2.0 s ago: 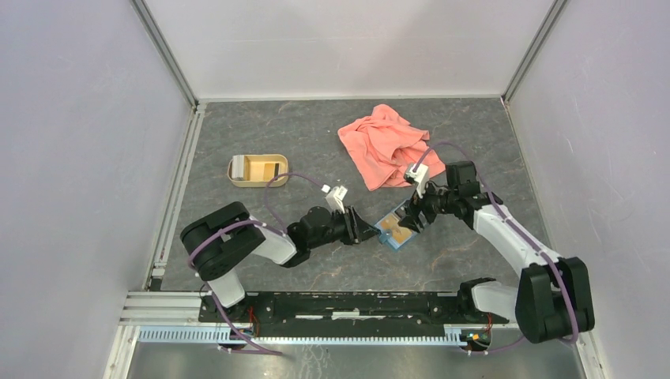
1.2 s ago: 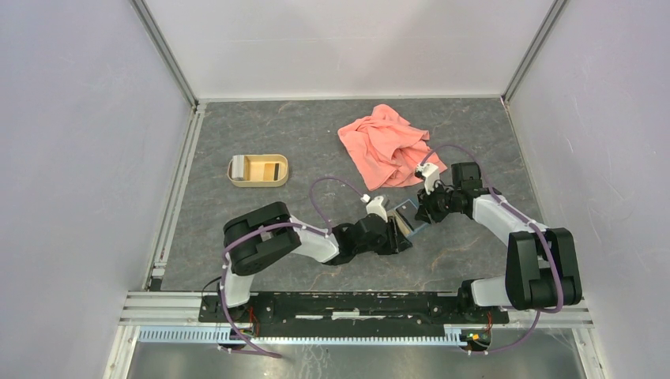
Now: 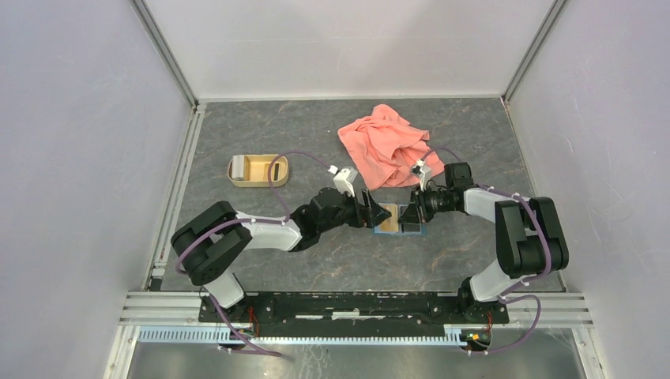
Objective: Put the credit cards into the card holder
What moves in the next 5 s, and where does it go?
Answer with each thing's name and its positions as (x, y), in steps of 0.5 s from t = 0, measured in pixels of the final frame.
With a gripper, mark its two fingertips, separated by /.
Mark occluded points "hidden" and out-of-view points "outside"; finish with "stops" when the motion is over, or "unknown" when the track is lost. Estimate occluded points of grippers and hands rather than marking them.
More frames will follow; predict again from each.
robot's left gripper: (373, 211)/(390, 213) (379, 217)/(392, 219) (380, 218)/(390, 219) (382, 220)/(388, 221) (390, 221)/(394, 221) (394, 218)/(398, 218) (388, 216)/(394, 216) (380, 215)/(389, 215) (376, 217)/(385, 217) stops

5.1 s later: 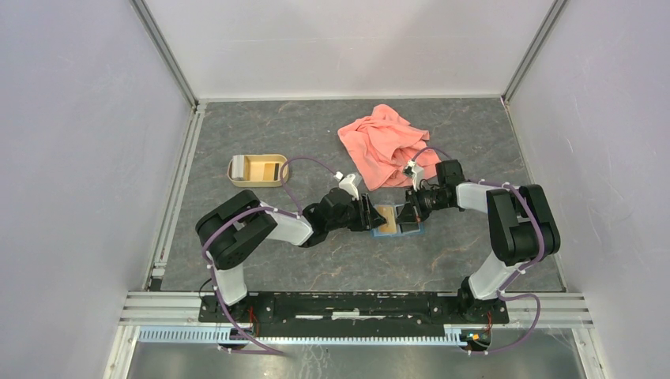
robot's left gripper: (377, 221)/(386, 221) (383, 220)/(391, 220) (391, 216)/(399, 216) (405, 216)/(413, 216) (389, 200)/(400, 203) (279, 140)/(306, 140) (236, 151)/(263, 153) (230, 159)/(254, 161) (225, 164)/(246, 166) stops
robot's right gripper: (396, 220)/(396, 220) (396, 220)/(396, 220) (403, 214)/(403, 214) (415, 205)/(416, 205) (423, 197)/(426, 194) (417, 184)/(425, 167) (415, 195)/(421, 181) (416, 200)/(422, 186) stops

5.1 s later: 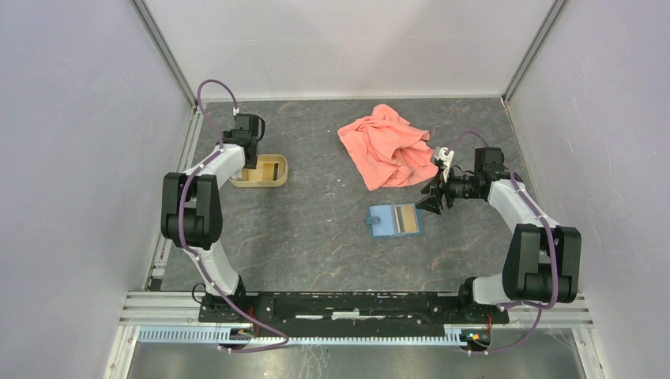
gold credit card: hidden hidden hidden hidden (259, 163) (301, 159) (364, 210) (384, 218) (386, 222) stops
robot's left gripper: (225, 164)/(241, 165) (231, 164)/(238, 164) (237, 164)/(237, 164) (242, 163)/(242, 163) (248, 156)/(248, 156) (298, 156)/(298, 156) (359, 206)/(359, 206) (379, 213)/(379, 213) stops
robot's right gripper: (416, 204)/(421, 191) (416, 204)/(421, 191) (416, 205)/(421, 191) (416, 206)/(421, 192) (416, 206)/(421, 192) (416, 202)/(421, 188) (415, 199)/(421, 186) (413, 203)/(418, 195) (412, 209)/(416, 204) stops

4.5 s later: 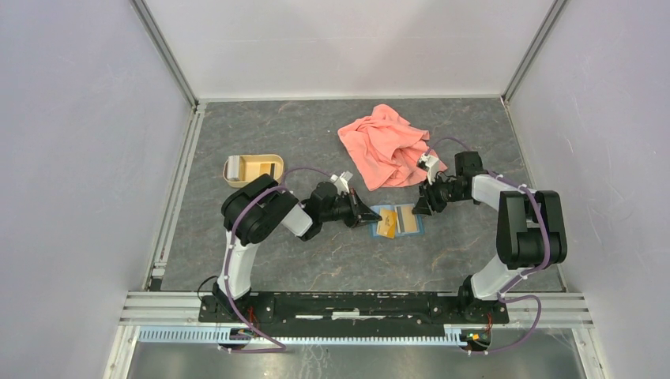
gold credit card: (387, 223) (389, 219) (395, 218) (399, 219) (402, 220) stops
robot's left gripper: (381, 218)/(381, 218) (383, 214)/(383, 214) (388, 214)/(388, 214) (391, 216)/(391, 216) (397, 218)/(398, 217) (396, 219)/(398, 218) (392, 219)/(398, 218) (386, 220)/(394, 219) (386, 224)/(390, 223) (393, 226)/(395, 226) (400, 226)/(402, 226)

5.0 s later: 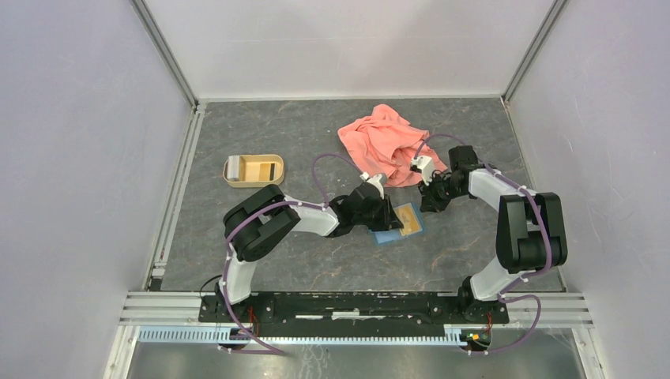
robot's left gripper: (399, 226)/(402, 226) (402, 224)/(405, 224) (393, 219)/(397, 219) (349, 182)/(366, 187) (242, 152)/(271, 148) (220, 155)/(247, 150) (216, 160)/(242, 157) (221, 169)/(242, 167) (222, 171)/(238, 170) (222, 168)/(237, 167) (228, 167)/(234, 166)
robot's right gripper: (421, 209)/(421, 208) (416, 212)/(416, 212) (416, 208)/(417, 206) (413, 201)/(416, 192) (408, 200)/(413, 180) (399, 194)/(404, 170) (399, 206)/(404, 185) stops

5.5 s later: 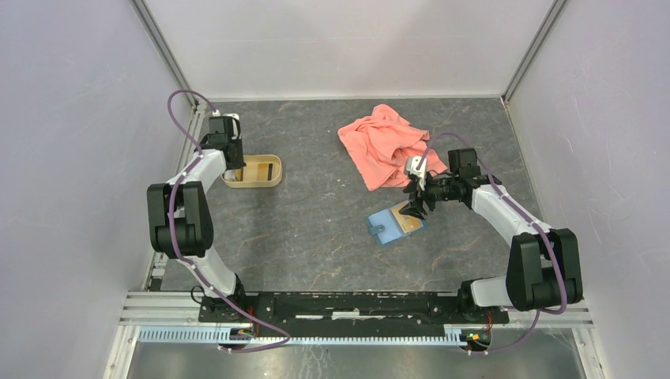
gold credit card: (239, 170) (240, 166) (282, 150) (357, 174) (370, 179) (381, 183) (387, 189) (399, 198) (403, 210) stops
robot's left gripper: (234, 165)/(234, 165) (240, 163)/(240, 163) (277, 144)/(277, 144) (354, 173)/(354, 173) (376, 190)/(376, 190) (378, 186)/(378, 186) (364, 182)/(370, 183) (342, 193)/(360, 198) (356, 225)/(374, 226) (362, 228)/(378, 228) (364, 227)/(380, 227)
robot's right gripper: (399, 211)/(403, 191) (400, 211)/(403, 191) (396, 208)/(400, 190) (387, 197)/(394, 186) (387, 187)/(392, 180) (388, 187)/(391, 184) (391, 182)/(391, 182) (404, 203)/(404, 203) (407, 208)/(407, 208) stops

